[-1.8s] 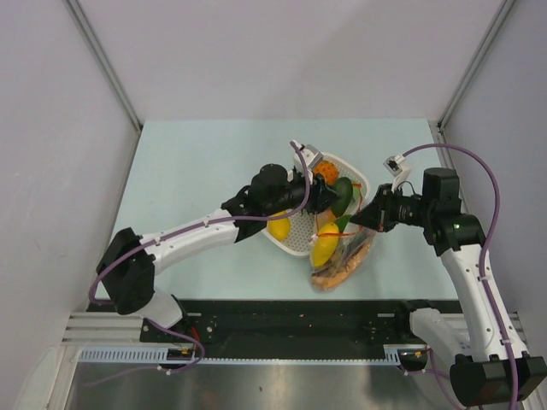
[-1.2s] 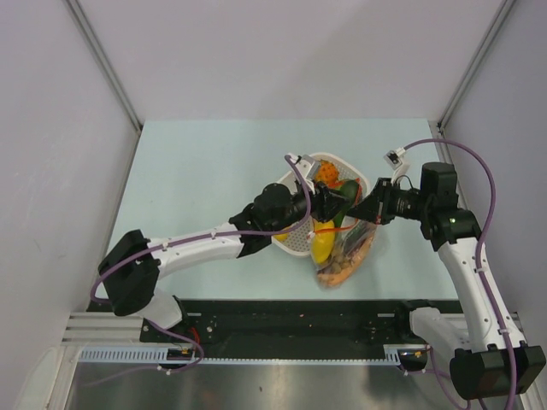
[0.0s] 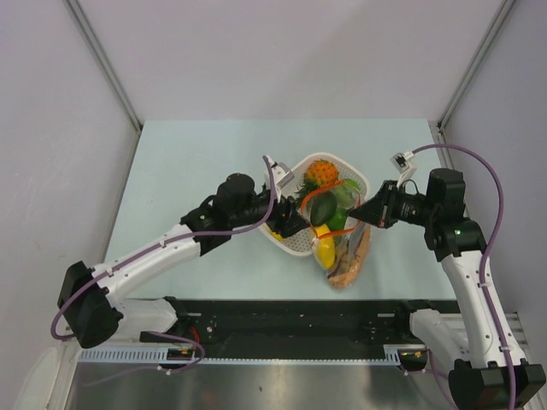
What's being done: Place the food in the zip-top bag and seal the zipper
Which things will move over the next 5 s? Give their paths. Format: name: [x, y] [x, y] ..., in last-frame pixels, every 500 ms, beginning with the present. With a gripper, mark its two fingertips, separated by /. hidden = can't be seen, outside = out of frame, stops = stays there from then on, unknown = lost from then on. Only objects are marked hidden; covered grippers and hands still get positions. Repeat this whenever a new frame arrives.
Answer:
clear zip-top bag with orange zipper: [338, 231] [339, 231] [343, 233] [339, 234] [333, 237] [337, 248] [336, 243] [331, 226] [331, 222] [329, 234] [324, 251]
dark green avocado: [323, 208] [321, 210] [324, 211] [330, 208] [339, 205] [340, 208] [339, 205] [337, 196] [338, 192] [345, 203] [351, 214]
robot's left gripper: [298, 210]/[310, 223] [308, 204]/[322, 218] [310, 217]/[325, 231] [314, 214]/[324, 226] [330, 211]/[338, 224] [336, 215]/[345, 221] [310, 212]/[325, 225] [277, 218]/[289, 236] [299, 222]/[310, 240] [309, 226]/[309, 226] [300, 233]/[300, 233]
robot's right gripper: [350, 212]/[350, 212] [348, 213]/[348, 213] [347, 213]/[347, 213] [347, 213]/[347, 213] [343, 216]/[343, 216] [339, 220]/[339, 220] [340, 216]/[340, 216] [342, 202]/[342, 202] [344, 195]/[344, 195] [348, 201]/[348, 201] [343, 223]/[361, 210]

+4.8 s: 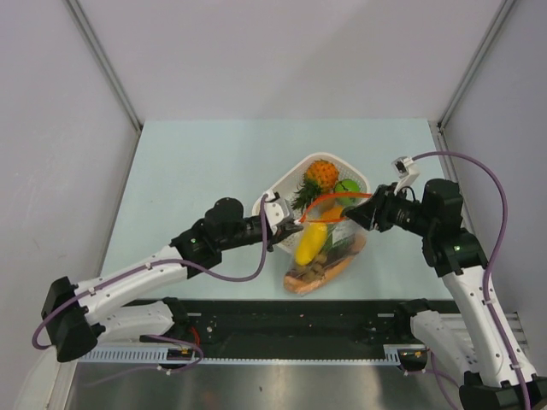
clear zip-top bag with orange zipper: [327, 246] [322, 255] [318, 263] [317, 265] [316, 266] [316, 266] [316, 266] [316, 266] [313, 265] stops
dark green avocado: [351, 214] hidden hidden hidden hidden hidden hidden hidden hidden hidden [346, 259]
robot's left gripper: [302, 226]/[302, 226] [301, 236]/[301, 236] [300, 240]/[300, 240] [300, 242]/[300, 242] [300, 238]/[300, 244] [299, 234]/[300, 242] [299, 240]/[299, 240] [299, 240]/[299, 240] [296, 240]/[296, 240] [287, 238]/[287, 238] [270, 233]/[270, 233]
robot's right gripper: [346, 212]/[354, 209] [340, 231]/[354, 208] [304, 254]/[305, 234] [299, 243]/[299, 233] [301, 240]/[301, 240] [302, 238]/[302, 238] [302, 241]/[302, 237] [296, 247]/[297, 234] [294, 239]/[294, 239] [309, 238]/[309, 238] [337, 245]/[337, 245]

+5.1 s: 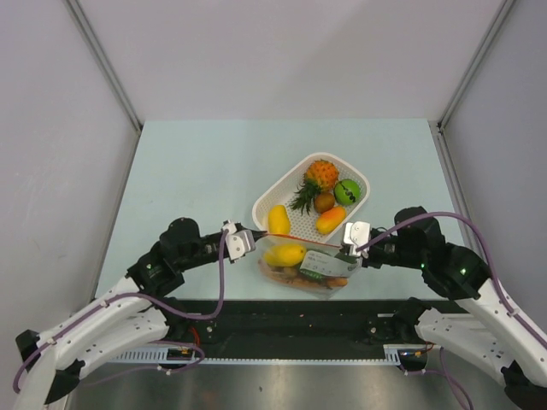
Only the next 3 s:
clear zip-top bag with orange zipper: [308, 265] [304, 265] [292, 259] [231, 252] [210, 239] [209, 220] [210, 215]
dark green avocado: [344, 259] [338, 256] [325, 253] [266, 242] [235, 218] [240, 210] [239, 210]
robot's left gripper: [267, 232]/[267, 232] [255, 235]/[255, 235] [246, 230]/[246, 230] [194, 213]/[194, 213] [173, 202]/[173, 202] [179, 183]/[194, 193] [186, 128]/[215, 141]
robot's right gripper: [342, 246]/[342, 246] [358, 249]/[358, 249] [351, 248]/[351, 248] [284, 242]/[284, 242] [244, 202]/[244, 202] [233, 190]/[247, 166] [313, 123]/[341, 105]

